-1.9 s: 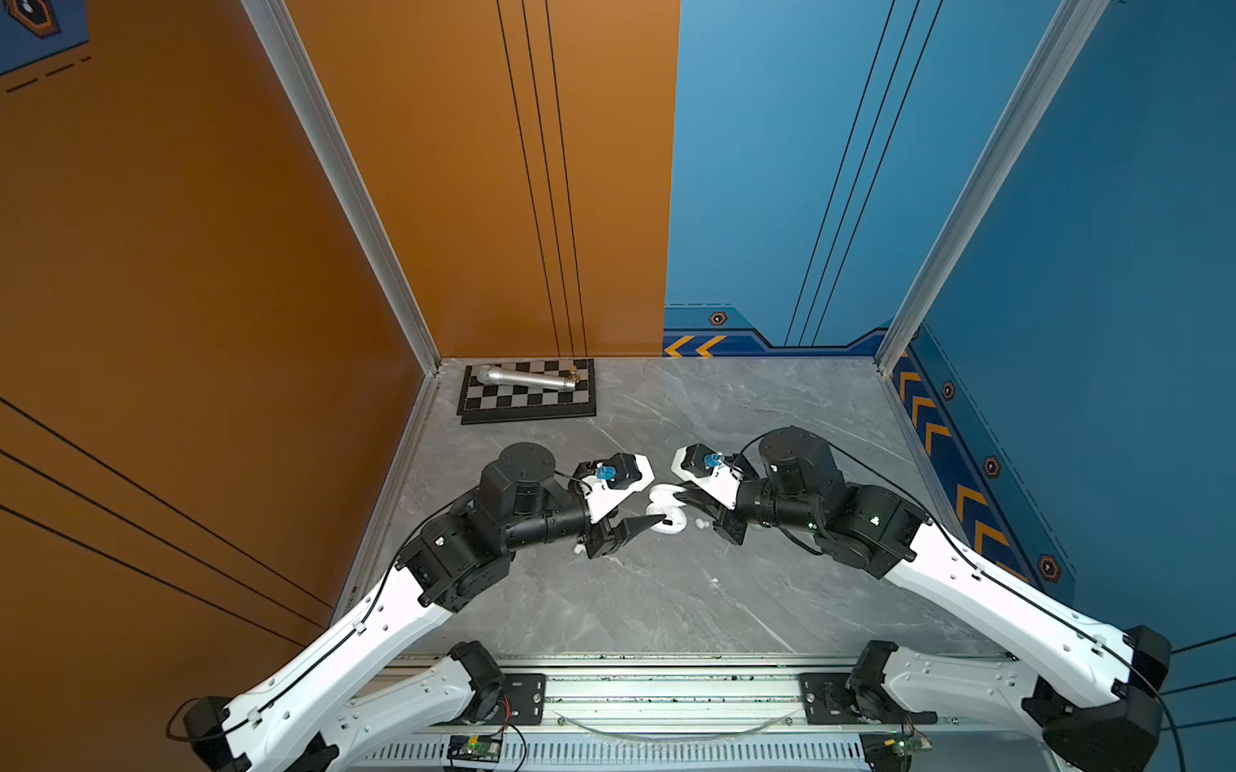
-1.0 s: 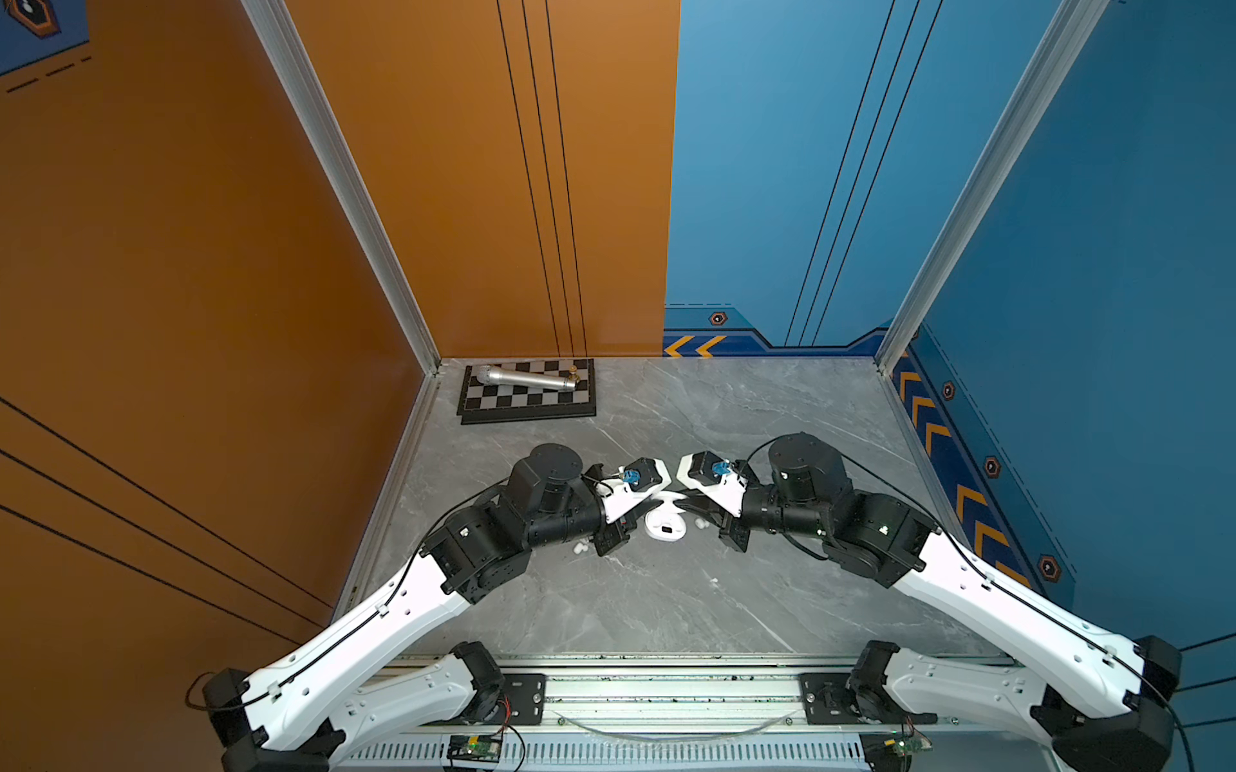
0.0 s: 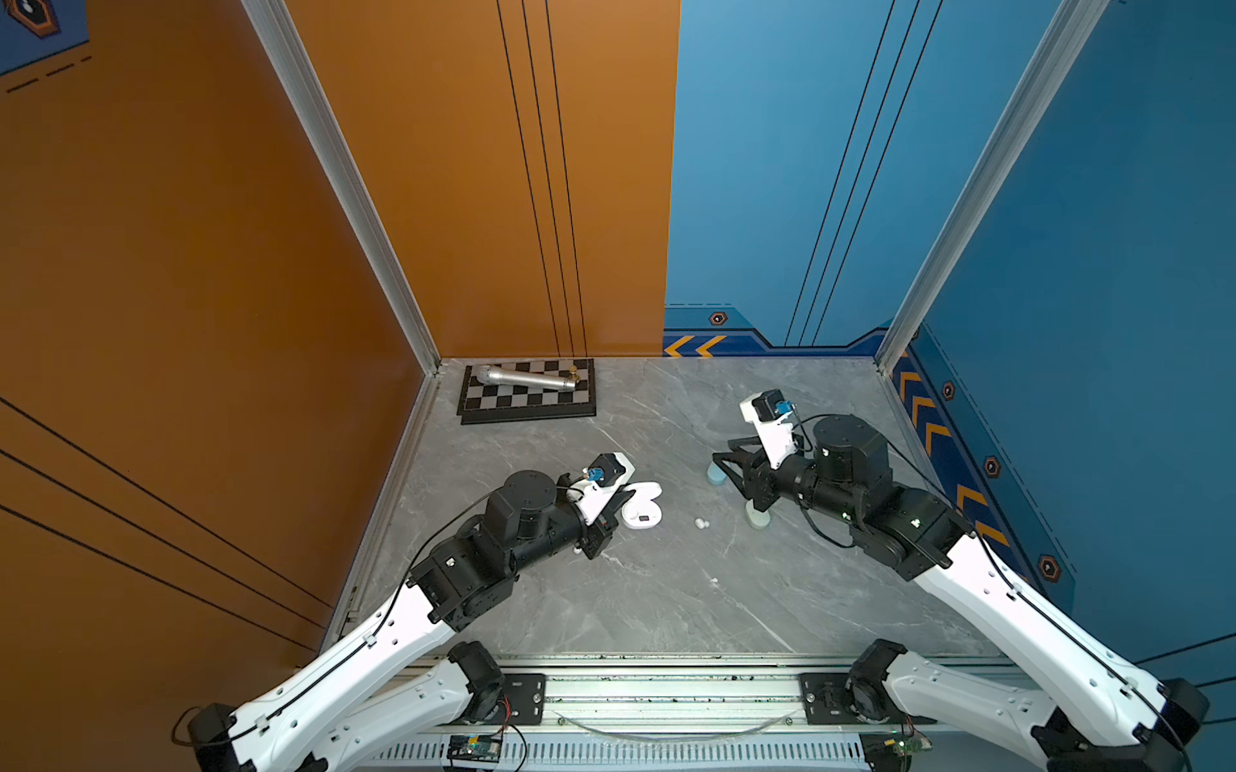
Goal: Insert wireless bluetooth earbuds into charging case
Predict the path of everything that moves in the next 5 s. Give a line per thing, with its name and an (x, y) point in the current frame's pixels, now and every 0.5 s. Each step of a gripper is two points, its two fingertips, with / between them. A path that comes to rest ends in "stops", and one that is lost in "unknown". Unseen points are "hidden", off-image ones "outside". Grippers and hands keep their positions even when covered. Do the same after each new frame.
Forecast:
white charging case: (641, 506) (628, 520) (633, 523) (633, 522) (633, 520) (635, 518) (643, 513) (656, 497) (664, 491) stops
robot's left gripper: (629, 487)/(632, 491) (616, 506)/(619, 510) (620, 505)/(623, 508) (620, 504)/(623, 507) (620, 504)/(623, 508) (620, 503)/(623, 507) (629, 501)/(633, 505) (643, 484)/(646, 487) (650, 476)/(653, 479) stops
robot's right gripper: (713, 458)/(728, 446) (703, 513)/(720, 506) (688, 526)/(703, 516) (691, 529)/(703, 520) (693, 528)/(704, 520) (698, 526)/(705, 521) (701, 506)/(707, 504) (693, 471)/(697, 470) (673, 481)/(677, 481) stops

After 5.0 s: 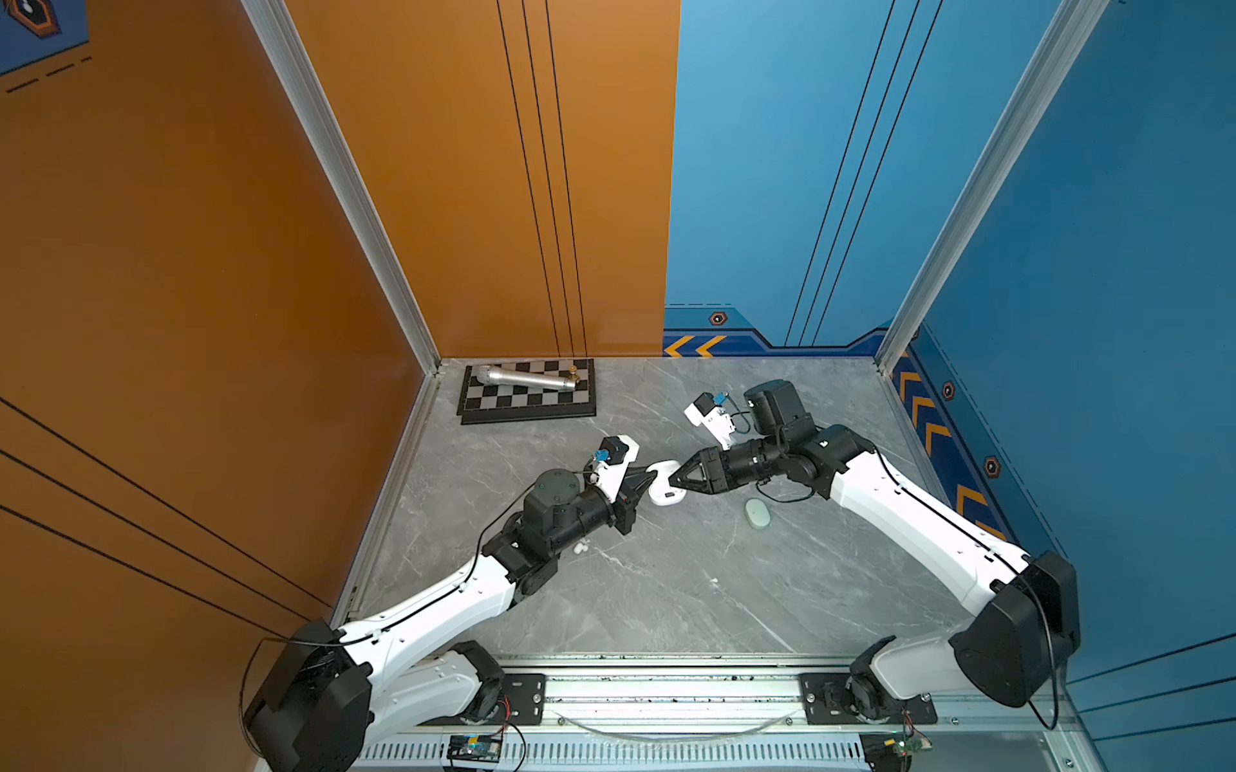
white charging case: (664, 482) (666, 481) (610, 455) (534, 476) (515, 496) (514, 501) (516, 499) (518, 497) (523, 496) (556, 488) (599, 479)
white earbud: hidden (668, 488) (616, 463) (542, 481) (522, 500) (520, 505) (524, 503) (526, 501) (531, 500) (562, 494) (605, 484)
robot's left gripper: (652, 469)/(655, 472) (653, 467)/(656, 470) (591, 446)/(596, 448) (509, 473)/(515, 474) (495, 496)/(500, 497) (495, 499)/(501, 500) (498, 497)/(503, 498) (498, 495)/(503, 496) (505, 491)/(511, 492) (539, 481)/(544, 483) (583, 469)/(587, 471)
robot's right gripper: (671, 481)/(679, 479) (671, 476)/(684, 473) (680, 442)/(696, 440) (586, 504)/(605, 499) (577, 544)/(586, 528) (577, 553)/(585, 531) (575, 548)/(583, 527) (577, 543)/(584, 528) (581, 539)/(584, 534) (616, 502)/(621, 499) (654, 450)/(659, 449)

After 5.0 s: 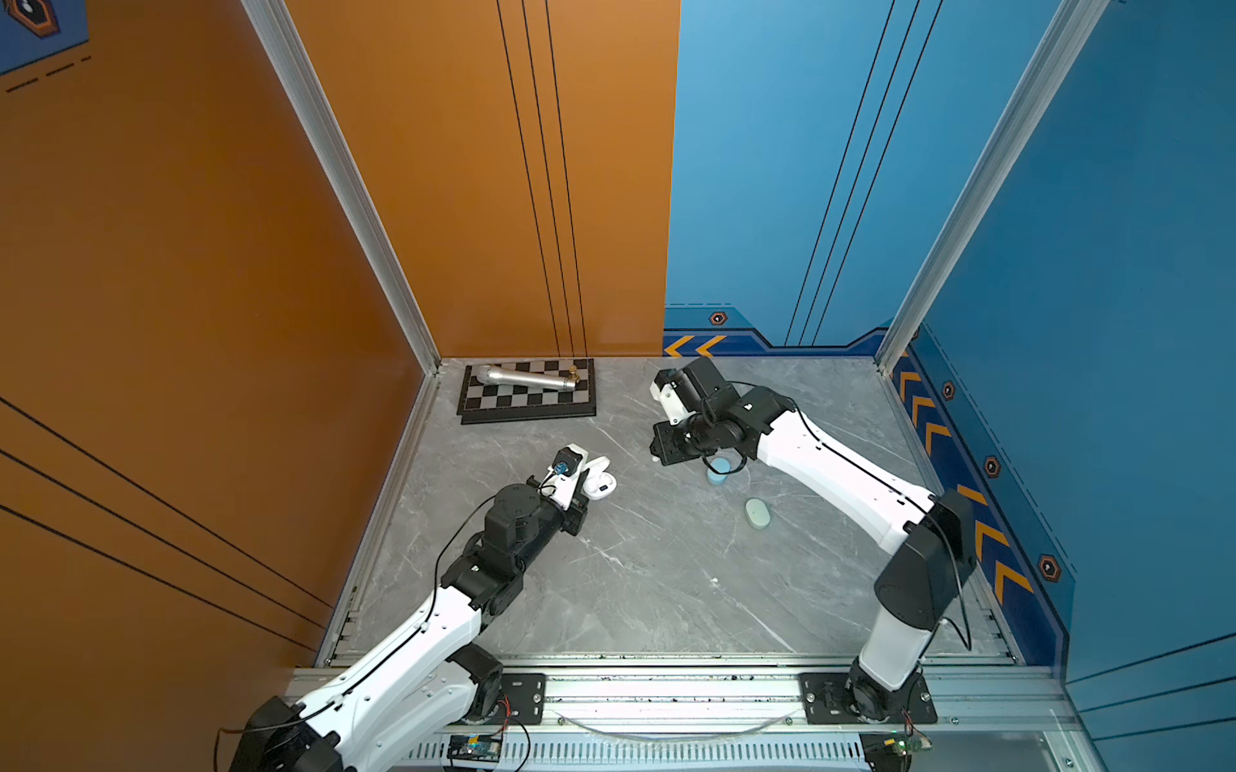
white charging case: (599, 479) (623, 459) (628, 453) (628, 452) (626, 452) (630, 452) (635, 452) hidden hidden (643, 450) (715, 513)
white earbud: (605, 484) (629, 467) hidden hidden hidden hidden (643, 457) hidden hidden (651, 455) (720, 523)
white earbud: hidden hidden hidden hidden hidden hidden (633, 461) hidden hidden (639, 459) (707, 521)
robot's left gripper: (583, 469)/(587, 471) (613, 445)/(617, 447) (618, 440)/(622, 443) (618, 438)/(622, 440) (614, 437)/(618, 439) (618, 438)/(622, 440) (623, 439)/(627, 442) (624, 436)/(628, 438) (624, 437)/(629, 440) (629, 439)/(633, 441) (708, 497)/(710, 501)
robot's right gripper: (654, 450)/(659, 449) (640, 449)/(645, 447) (628, 444)/(633, 443) (625, 448)/(632, 445) (618, 452)/(633, 447) (639, 425)/(656, 422) (634, 441)/(653, 437) (622, 457)/(639, 452) (625, 455)/(637, 451) (654, 425)/(674, 423) (738, 439)/(760, 445)

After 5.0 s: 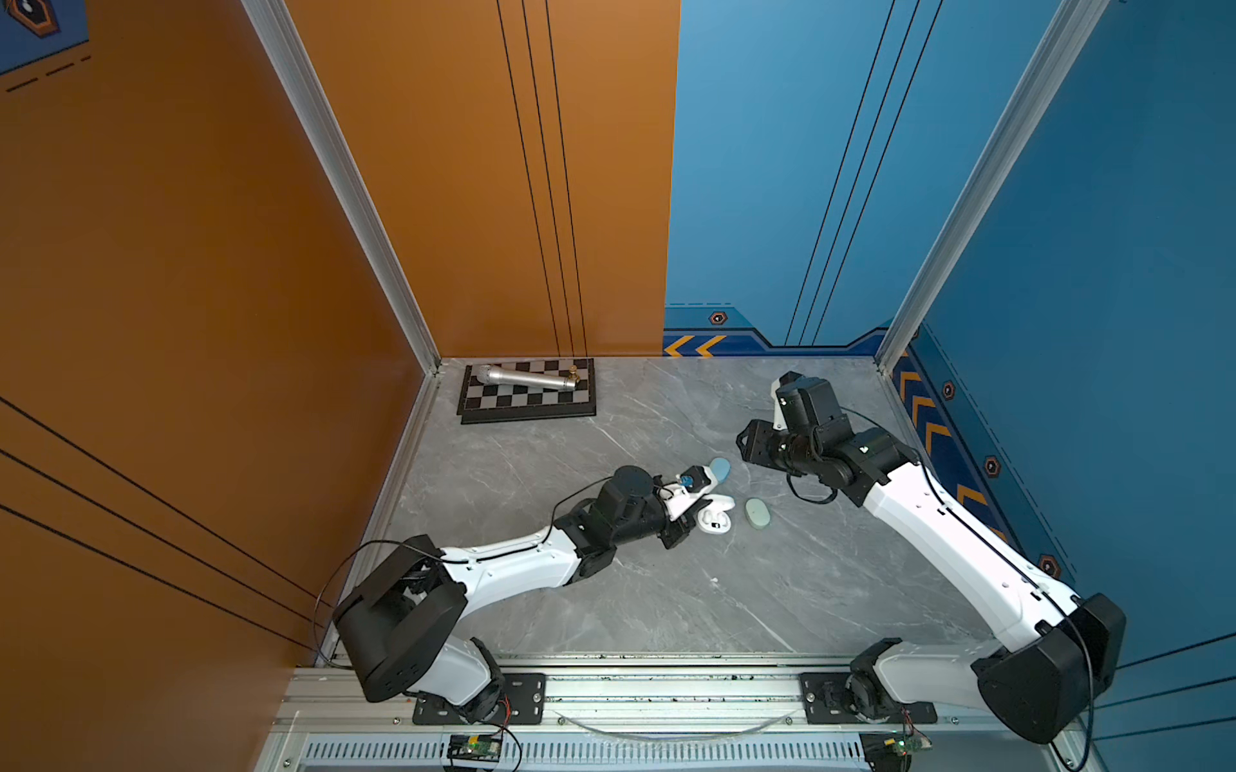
white charging case: (715, 513) (729, 550) stops
white earbud: (720, 523) (735, 558) (740, 559) (740, 554) (740, 554) (740, 554) hidden hidden hidden hidden hidden
white earbud: (707, 521) (723, 556) (728, 556) (726, 550) (726, 550) (726, 550) hidden hidden hidden hidden hidden
robot's left gripper: (708, 497)/(710, 501) (730, 541)/(731, 545) (730, 531)/(733, 538) (694, 474)/(725, 509) (598, 470)/(647, 493) (579, 478)/(628, 491) (570, 476)/(620, 488) (565, 477)/(616, 488) (521, 460)/(572, 459) (470, 484)/(518, 478) (483, 466)/(529, 464)
robot's right gripper: (738, 439)/(760, 445) (749, 449)/(770, 456) (755, 460)/(777, 470) (755, 472)/(785, 485) (742, 511)/(775, 511) (733, 530)/(765, 525) (742, 518)/(776, 515) (734, 540)/(766, 533) (778, 476)/(810, 479) (817, 492)/(850, 500) (800, 464)/(847, 469)

